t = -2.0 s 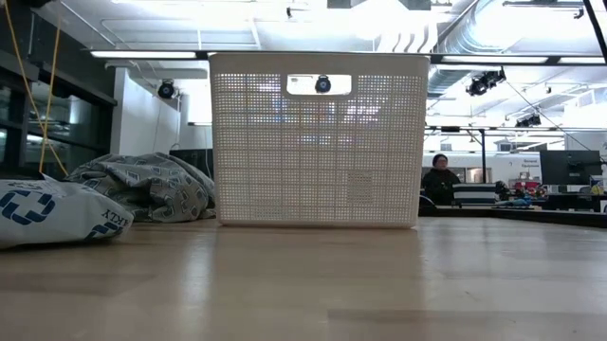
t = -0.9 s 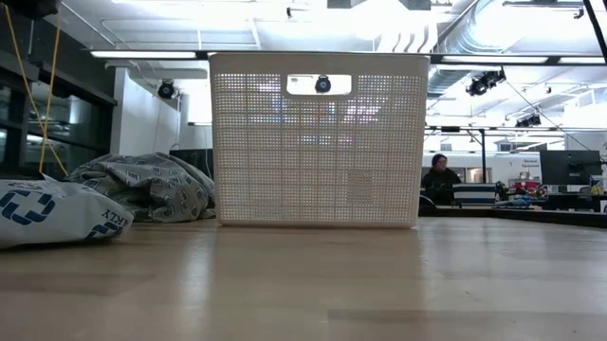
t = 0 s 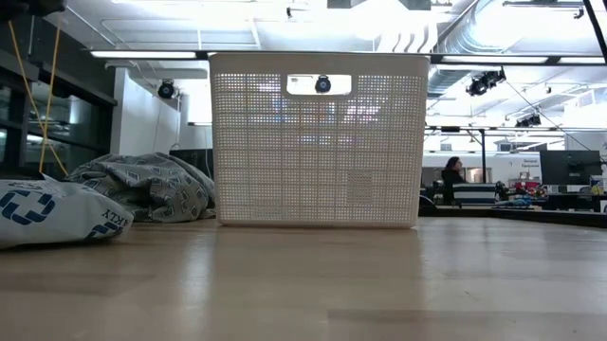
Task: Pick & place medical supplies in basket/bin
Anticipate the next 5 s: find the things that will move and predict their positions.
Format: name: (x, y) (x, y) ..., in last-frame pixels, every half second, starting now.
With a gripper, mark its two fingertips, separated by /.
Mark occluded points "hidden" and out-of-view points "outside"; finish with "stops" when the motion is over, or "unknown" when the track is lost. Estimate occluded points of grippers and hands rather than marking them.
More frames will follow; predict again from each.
white plastic packet with blue logo: (49, 212) (49, 212) (49, 212) (46, 205) (51, 209) (53, 212) (54, 213) (53, 215) (53, 215) (58, 216) (70, 217)

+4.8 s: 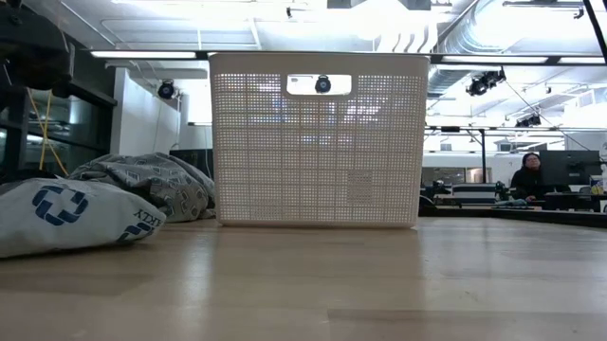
white plastic packet with blue logo: (70, 217) (70, 217) (61, 214) (56, 176) (79, 75) hidden hidden hidden (289, 0) (290, 4) (293, 26)
robot's left gripper: outside outside outside outside (17, 57)/(20, 55) outside outside outside outside (270, 9)/(272, 7) (275, 23)/(277, 22)
robot's right gripper: outside outside outside outside outside outside outside outside (381, 16)/(382, 17) (392, 33)/(395, 31) (403, 46)/(408, 44)

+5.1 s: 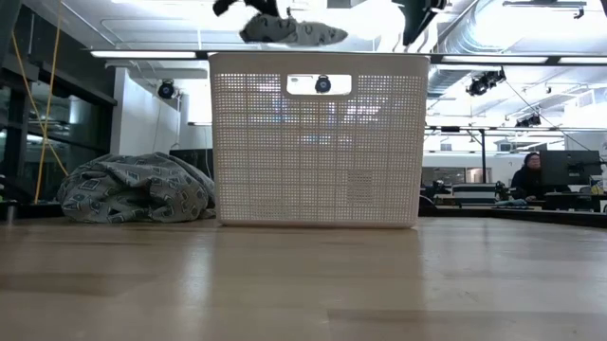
white plastic packet with blue logo: (294, 32) (300, 87) (302, 126) (304, 153) (306, 170) (308, 174) (309, 176) (311, 177) (311, 180) (311, 186) (311, 186)
robot's left gripper: (278, 31)/(279, 30) (289, 80)/(291, 79) (291, 111)/(293, 111) (288, 135)/(290, 135) (285, 139)/(287, 138) (284, 146)/(286, 146) (284, 146)/(286, 146) (289, 141)/(291, 140) (292, 140)/(294, 140) (294, 162)/(296, 162) (294, 161)/(301, 161)
robot's right gripper: (404, 47)/(408, 46) (403, 48)/(408, 48) (402, 48)/(407, 48) (400, 47)/(404, 48) (397, 46)/(401, 48) (397, 46)/(401, 48) (395, 45)/(399, 47) (394, 45)/(399, 47) (389, 43)/(394, 45) stops

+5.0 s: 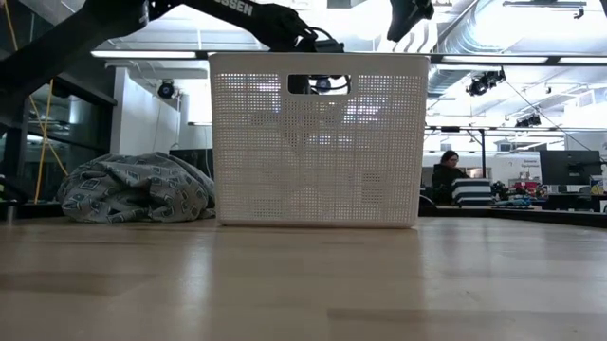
robot's left gripper: (294, 161)/(301, 161) (302, 158)/(317, 157) (304, 122)/(325, 118) (281, 81)/(300, 75) (253, 26)/(270, 15) outside outside outside (108, 11)/outside (103, 56)/(80, 23) (118, 73)/(94, 42)
robot's right gripper: (387, 41)/(391, 44) (386, 41)/(390, 44) (386, 41)/(391, 44) (387, 42)/(391, 44) (388, 42)/(391, 44) (390, 43)/(394, 45) (372, 16)/(375, 28) outside outside outside outside

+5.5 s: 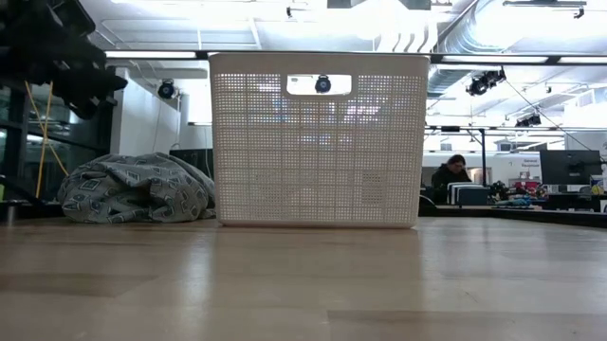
robot's left gripper: (125, 90)/(102, 60) (125, 101)/(102, 73) (125, 101)/(103, 73) (129, 103)/(110, 75) (129, 103)/(111, 76) (129, 104)/(112, 76) (129, 104)/(112, 76) (129, 104)/(111, 77) (129, 104)/(110, 78) (137, 106)/(122, 84) (142, 106)/(134, 87)
robot's right gripper: outside outside outside outside outside outside outside outside outside outside/(498, 15) (521, 17)/(499, 30)

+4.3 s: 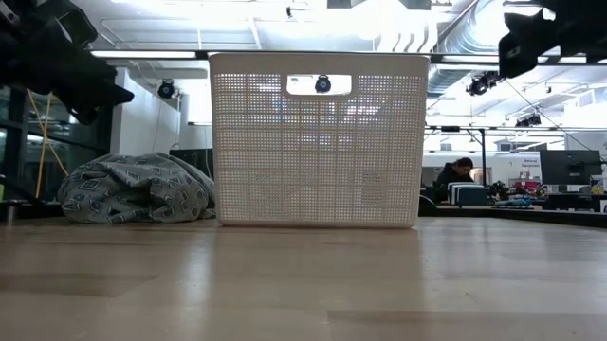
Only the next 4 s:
robot's left gripper: (131, 104)/(112, 79) (140, 105)/(129, 85) (141, 113)/(133, 96) (139, 121)/(134, 104) (137, 126)/(132, 110) stops
robot's right gripper: outside/(506, 8) (520, 12)/(497, 27) (524, 28)/(501, 39) (532, 49)/(507, 58) (529, 37)/(505, 47) stops

